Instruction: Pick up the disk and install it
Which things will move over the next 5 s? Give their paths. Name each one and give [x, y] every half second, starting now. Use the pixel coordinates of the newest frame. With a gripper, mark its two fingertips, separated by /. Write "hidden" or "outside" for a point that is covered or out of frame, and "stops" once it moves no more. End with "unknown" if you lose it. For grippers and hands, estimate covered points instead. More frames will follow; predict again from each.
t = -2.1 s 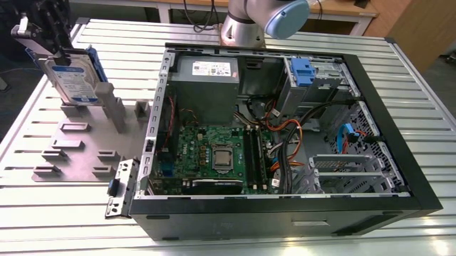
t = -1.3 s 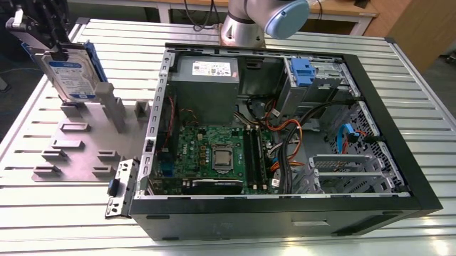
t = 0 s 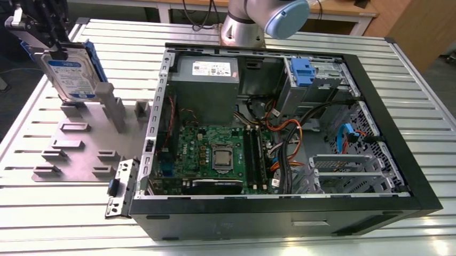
hard disk in blue caddy: [72, 73] [72, 73] [72, 73] [71, 72] [70, 70] [69, 68] [68, 66] [67, 63] [64, 60] [61, 55] [60, 53]
gripper: [70, 52]/[65, 60] [70, 52]/[65, 60] [69, 51]/[64, 59] [69, 51]/[64, 59] [68, 49]/[63, 57] [68, 49]/[63, 57] [67, 48]/[62, 56] [65, 43]/[59, 51] [61, 36]/[55, 44] [58, 29]/[52, 37] [57, 28]/[51, 36]

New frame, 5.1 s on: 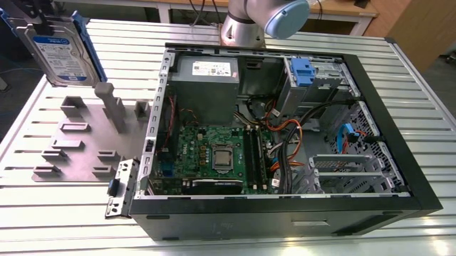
hard disk in blue caddy: [60, 53] [60, 53] [59, 52] [58, 49] [56, 47] [55, 45] [53, 42] [51, 39] stops
gripper: [57, 28]/[51, 36] [57, 28]/[51, 36] [56, 26]/[50, 34] [55, 23]/[48, 31] [53, 20]/[47, 29] [52, 18]/[45, 26] [50, 14]/[43, 22] [48, 11]/[41, 19] [47, 10]/[40, 18] stops

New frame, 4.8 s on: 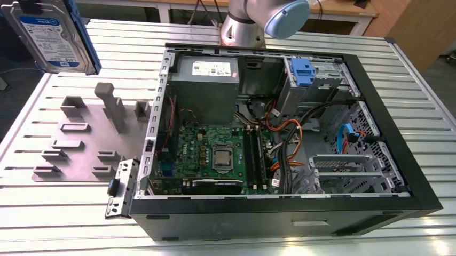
hard disk in blue caddy: [49, 36] [49, 36] [49, 36] [48, 34] [46, 31] [42, 25] [39, 19] [37, 16] stops
gripper: [46, 8]/[39, 16] [46, 7]/[39, 15] [46, 7]/[39, 15] [45, 6]/[38, 14] [43, 1]/[35, 9] outside/[31, 1] outside outside stops

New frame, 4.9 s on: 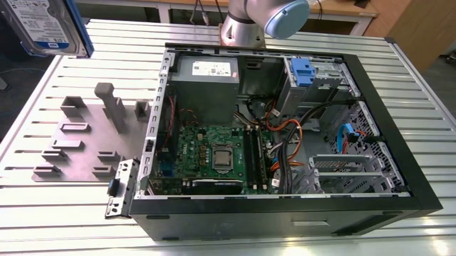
hard disk in blue caddy: [36, 15] [33, 11] [30, 5] [27, 1] [26, 0] [26, 0] [26, 0] [24, 0] [23, 0] stops

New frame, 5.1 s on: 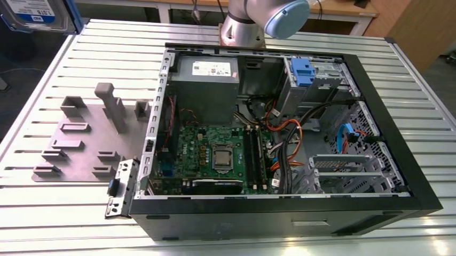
hard disk in blue caddy: [19, 0] [19, 0] [24, 0] [31, 0] [41, 0] [53, 0] [64, 0] [77, 0] [89, 0] [101, 0] [112, 0]

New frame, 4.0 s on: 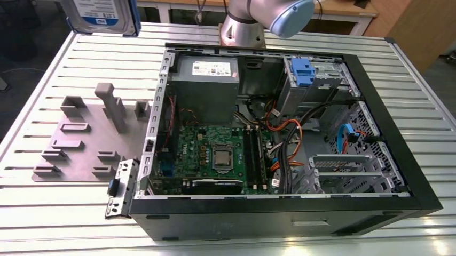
hard disk in blue caddy: [89, 0] [101, 0] [112, 0] [124, 0] [135, 0] [147, 0] [159, 0] [170, 0] [181, 0] [192, 2] [203, 5]

